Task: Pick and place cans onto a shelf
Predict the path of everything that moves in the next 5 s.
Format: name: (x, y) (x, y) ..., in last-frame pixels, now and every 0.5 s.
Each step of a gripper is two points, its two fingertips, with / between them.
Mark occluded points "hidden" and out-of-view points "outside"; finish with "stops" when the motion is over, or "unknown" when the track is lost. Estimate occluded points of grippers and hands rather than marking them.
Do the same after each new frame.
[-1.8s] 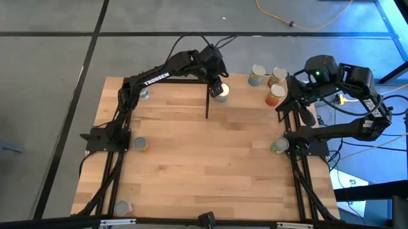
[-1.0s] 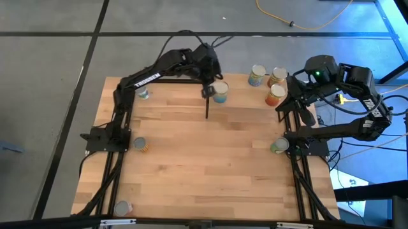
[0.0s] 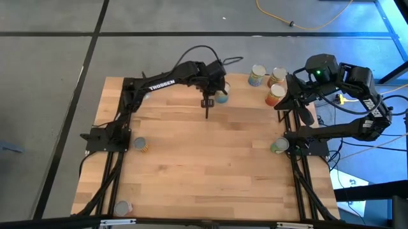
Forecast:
blue can with white lid: (222, 93) hidden hidden hidden hidden hidden (250, 93) (252, 92) (257, 93) stops
robot's left gripper: (215, 93)/(215, 93) (227, 91)/(227, 91) (212, 88)/(212, 88) (197, 83)/(197, 83) (195, 85)/(195, 85) (195, 85)/(195, 85) (195, 85)/(195, 85) (195, 86)/(195, 86) (195, 86)/(195, 86) (188, 94)/(188, 94) (182, 111)/(182, 111)
robot's right gripper: (274, 109)/(274, 109) (273, 108)/(273, 108) (245, 94)/(245, 94) (220, 90)/(220, 90) (226, 89)/(226, 89) (236, 93)/(236, 93) (240, 95)/(240, 95) (239, 85)/(239, 85) (246, 89)/(246, 89) (247, 95)/(247, 95) (275, 105)/(275, 105)

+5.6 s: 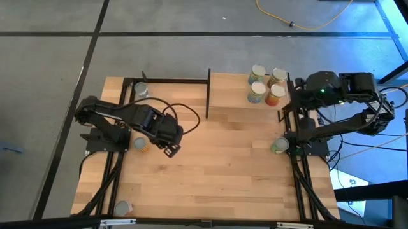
green can: (279, 146) (279, 146) (279, 146) (279, 146) (279, 146) (279, 146) (279, 146) (279, 146) (270, 142) (259, 138) (247, 133)
robot's right gripper: (282, 111)/(282, 111) (290, 139)/(289, 139) (287, 148)/(287, 146) (280, 144)/(281, 142) (278, 144)/(279, 142) (276, 144)/(277, 143) (277, 146)/(279, 145) (276, 147)/(278, 146) (278, 146)/(278, 145) (275, 147)/(275, 147) (257, 140)/(257, 140)

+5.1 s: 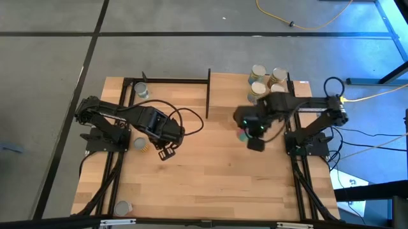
green can: (245, 132) (225, 98) hidden hidden hidden hidden (233, 93) (235, 91) (237, 88) (237, 85) (237, 82)
robot's left gripper: (162, 142)/(163, 144) (161, 146)/(162, 148) (161, 147)/(162, 149) (161, 147)/(162, 149) (166, 137)/(167, 139) (204, 115)/(204, 115) (227, 108)/(227, 108) (231, 99)/(231, 99) (233, 93)/(233, 93) (236, 92)/(236, 92) (238, 89)/(238, 89)
robot's right gripper: (250, 135)/(250, 135) (230, 103)/(230, 103) (232, 96)/(232, 96) (232, 96)/(233, 94) (230, 86)/(231, 84) (248, 84)/(248, 84) (260, 77)/(261, 77) stops

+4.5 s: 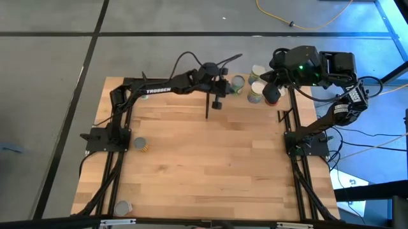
robot's left gripper: (236, 92)/(236, 92) (238, 89)/(238, 89) (236, 80)/(236, 80) (219, 86)/(219, 86) (172, 84)/(172, 84) (156, 78)/(158, 79) (150, 81)/(152, 82) (145, 86)/(146, 87) (142, 89)/(144, 90) (145, 88)/(146, 89) (143, 91)/(145, 92)

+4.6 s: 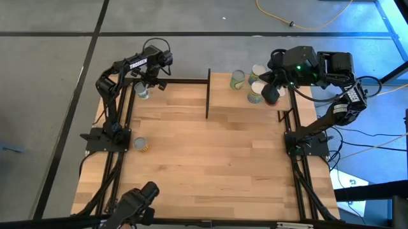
white can with grey lid: (142, 91) (146, 89) (149, 88) (160, 92) hidden hidden hidden hidden hidden (193, 151) (193, 151)
robot's left gripper: (145, 88)/(146, 89) (143, 92)/(145, 92) (145, 93)/(145, 93) (157, 92)/(157, 92) (181, 120)/(181, 120) (189, 134)/(189, 134) (186, 150)/(186, 150) (191, 155)/(190, 157) (193, 153)/(192, 155) (196, 133)/(196, 135) (184, 116)/(185, 118)
robot's right gripper: (259, 78)/(259, 77) (259, 78)/(259, 77) (259, 78)/(259, 77) (259, 78)/(259, 78) (258, 80)/(258, 79) (257, 84)/(257, 83) (257, 85)/(257, 84) (257, 85)/(257, 85) (257, 85)/(257, 85) (251, 101)/(251, 100) (228, 125)/(228, 124)

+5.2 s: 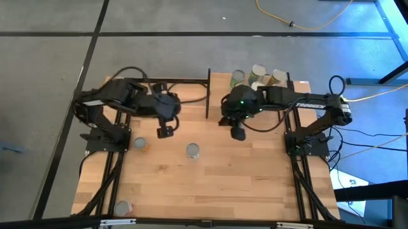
white can with grey lid: (193, 151) (193, 151) (193, 151) (193, 151) (193, 151) (193, 151) (193, 151) (198, 151) (207, 140) (216, 122) (225, 103)
robot's left gripper: (178, 111)/(178, 113) (171, 106)/(172, 109) (171, 106)/(172, 109) (171, 106)/(172, 109) (171, 106)/(172, 109) (171, 115)/(171, 117) stops
robot's right gripper: (219, 126)/(219, 124) (202, 137)/(201, 134) (199, 144)/(199, 141) (195, 145)/(195, 142) (194, 143)/(194, 140) (194, 144)/(195, 141) (194, 146)/(194, 143) (196, 146)/(196, 146) (204, 136)/(204, 136) (219, 113)/(219, 112) (225, 92)/(225, 92)

